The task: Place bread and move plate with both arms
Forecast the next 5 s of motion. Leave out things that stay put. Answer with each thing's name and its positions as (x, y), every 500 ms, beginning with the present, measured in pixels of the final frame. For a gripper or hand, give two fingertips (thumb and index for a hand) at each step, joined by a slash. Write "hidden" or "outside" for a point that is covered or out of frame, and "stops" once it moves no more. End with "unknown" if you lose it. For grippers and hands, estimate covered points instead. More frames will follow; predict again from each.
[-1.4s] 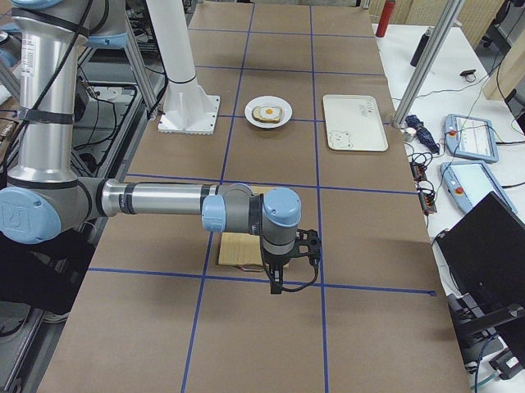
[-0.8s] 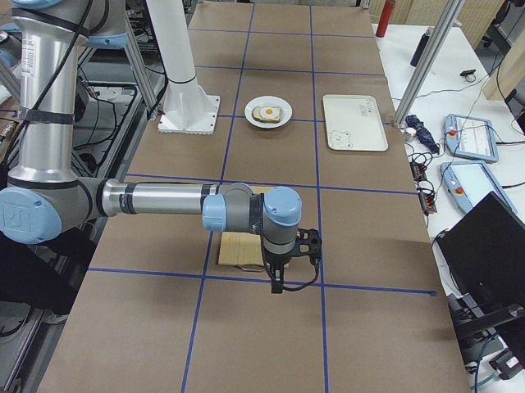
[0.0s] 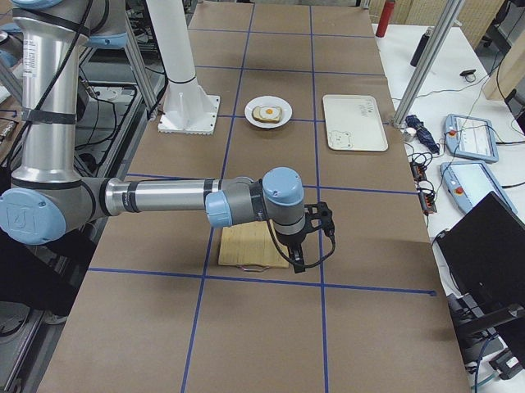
robot's right gripper: (292, 241)/(299, 268) (290, 218)/(294, 244) (271, 210)/(269, 233) (265, 206)/(262, 225) (261, 206)/(259, 219) (257, 208)/(256, 219) (256, 211)/(255, 220) (254, 213)/(254, 217) (254, 212)/(254, 213) (258, 205)/(258, 206) (266, 189)/(266, 190)

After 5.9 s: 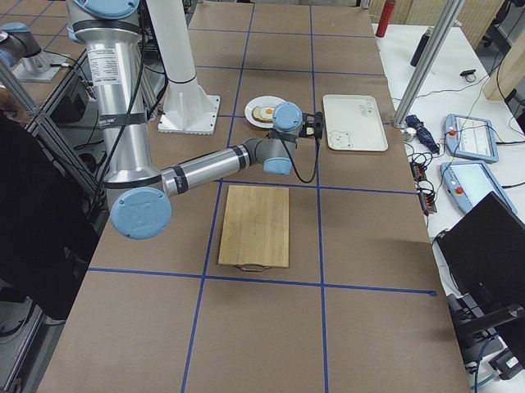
robot's left gripper: outside outside outside outside outside outside outside outside outside/(303, 1) (306, 20)/(303, 22) (301, 45)/(299, 45)
robot's right gripper: (295, 135)/(295, 135) (290, 109)/(290, 110) (271, 103)/(271, 104) (263, 106)/(263, 107) (268, 111)/(268, 111) (269, 118)/(270, 119) (281, 110)/(281, 123) (302, 105)/(300, 124) (324, 150)/(328, 169) (310, 215)/(318, 240) (277, 266)/(282, 295)

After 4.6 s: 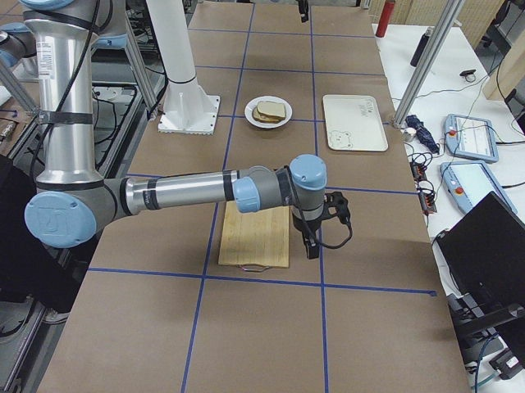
robot's left gripper: (305, 25)/(303, 26) (299, 52)/(297, 52) (288, 77)/(286, 76) (268, 95)/(267, 92) (263, 99)/(262, 96) (263, 99)/(262, 97) (263, 101)/(263, 100) (263, 103)/(263, 102) (261, 106)/(261, 105) stops
robot's right gripper: (303, 229)/(311, 255) (272, 271)/(277, 301) stops

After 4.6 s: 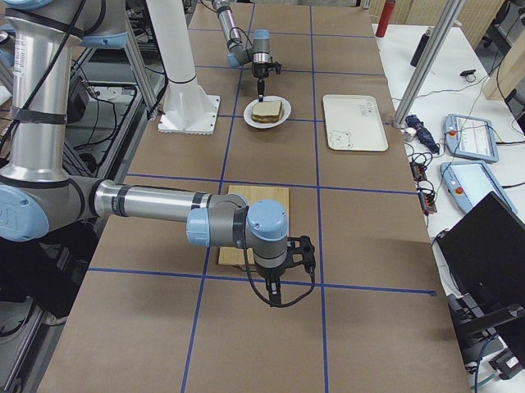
plain bread slice: (267, 109) (274, 108) (281, 107) (297, 106) (322, 105) (345, 105) (364, 106) (360, 111) stops
white round plate: (267, 112) (273, 111) (280, 110) (295, 108) (319, 106) (340, 106) (358, 108) (355, 113) stops
bread slice with fried egg: (266, 115) (273, 113) (279, 111) (295, 110) (319, 108) (341, 109) (359, 110) (355, 115) stops
human hand: outside outside outside outside outside outside (10, 251)/(23, 261) (26, 277)/(40, 272) outside outside outside
robot's left gripper: (261, 107)/(260, 106) (260, 106)/(260, 105) (269, 102)/(269, 101) (286, 97)/(286, 97) (303, 99)/(304, 98) (329, 98)/(330, 98) (339, 105)/(340, 105) (331, 113)/(336, 110) (322, 106)/(332, 101) (308, 82)/(313, 85) (315, 49)/(310, 60)

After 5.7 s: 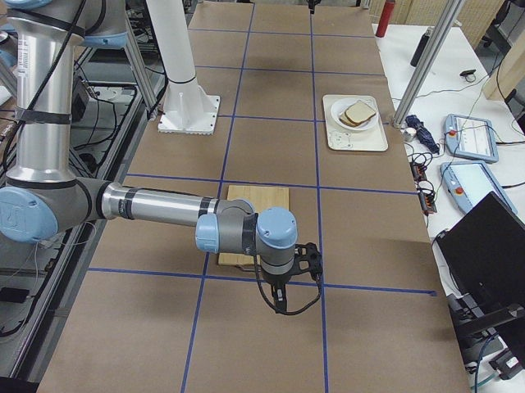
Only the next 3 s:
robot's left gripper: (316, 8)/(311, 17) outside/(300, 6) outside/(290, 6) stops

